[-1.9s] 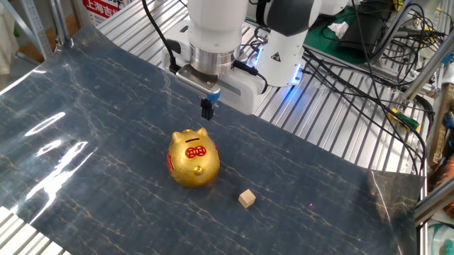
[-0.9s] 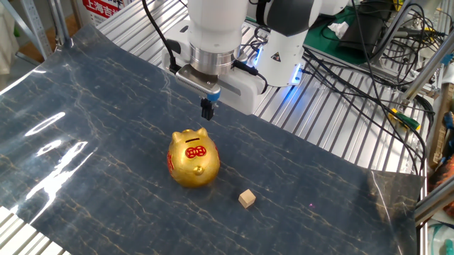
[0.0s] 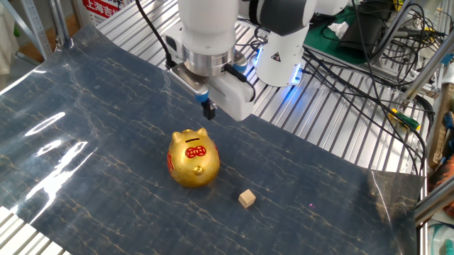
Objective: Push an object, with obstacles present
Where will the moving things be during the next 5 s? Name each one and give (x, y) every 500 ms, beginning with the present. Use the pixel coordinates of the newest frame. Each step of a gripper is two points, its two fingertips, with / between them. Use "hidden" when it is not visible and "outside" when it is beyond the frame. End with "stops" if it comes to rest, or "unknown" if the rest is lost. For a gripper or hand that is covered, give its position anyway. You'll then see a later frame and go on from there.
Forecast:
gripper: (209, 117)/(209, 117) (213, 122)/(213, 122) (216, 130)/(216, 130) (216, 133)/(216, 133) (216, 135)/(216, 135) (215, 136)/(215, 136) (215, 136)/(215, 136) (220, 139)/(220, 139) (239, 153)/(239, 153) (248, 167)/(248, 167) (253, 173)/(253, 173)

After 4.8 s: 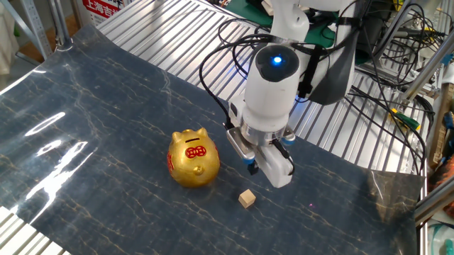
small wooden cube: (247, 198) (247, 198) (247, 198) (247, 198) (247, 198) (244, 201) (235, 205) (225, 209) (221, 209) stops
gripper: (252, 172)/(252, 172) (257, 181)/(257, 181) (259, 189)/(259, 189) (257, 193)/(257, 193) (256, 194)/(256, 194) (253, 199)/(253, 199) (245, 203)/(245, 203) (235, 210)/(235, 210) (223, 213)/(223, 213) (221, 210)/(221, 210) (229, 204)/(229, 204)

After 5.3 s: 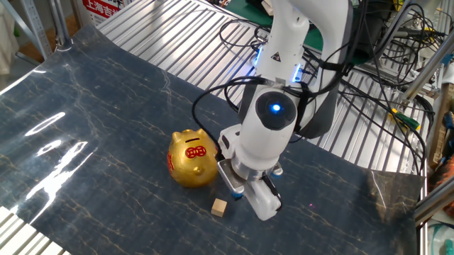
small wooden cube: (219, 208) (219, 208) (218, 209) (216, 213) (214, 216) (214, 216) (214, 216) (214, 216) (214, 216) (200, 214) (195, 213)
gripper: (236, 198)/(236, 198) (235, 198)/(235, 198) (229, 198)/(229, 198) (223, 203)/(223, 203) (209, 210)/(209, 210) (210, 210)/(210, 210) (225, 214)/(225, 214) (226, 215)/(226, 215) (223, 218)/(223, 218) (209, 219)/(209, 219) (198, 218)/(198, 218)

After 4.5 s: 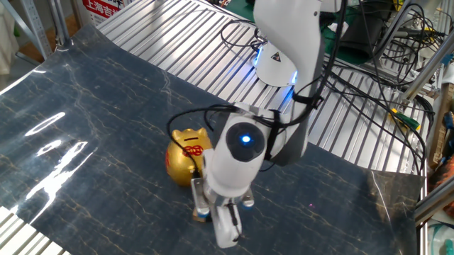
small wooden cube: (200, 214) (195, 213) (191, 213) (189, 212) (189, 212) (189, 212) (189, 212) hidden hidden hidden hidden
gripper: (209, 219)/(209, 219) (198, 218)/(198, 218) (199, 219)/(199, 219) (202, 219)/(202, 219) (205, 220)/(205, 220) (206, 221)/(206, 221) (206, 222)/(206, 222) (194, 217)/(194, 217) (186, 213)/(186, 213) (177, 207)/(177, 207) (166, 203)/(166, 203)

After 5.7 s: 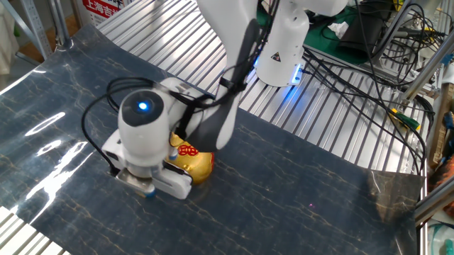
gripper: (151, 194)/(151, 194) (141, 186)/(141, 186) (135, 185)/(135, 185) (136, 184)/(136, 184) (139, 181)/(139, 181) (146, 185)/(146, 185) (157, 195)/(157, 195) (164, 203)/(164, 203) (170, 210)/(170, 210) stops

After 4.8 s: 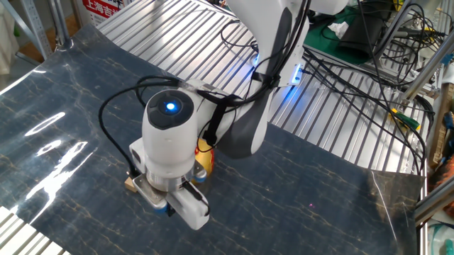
gripper: (170, 212)/(170, 212) (170, 213)/(170, 213) (180, 215)/(180, 215) (185, 214)/(185, 214) stops

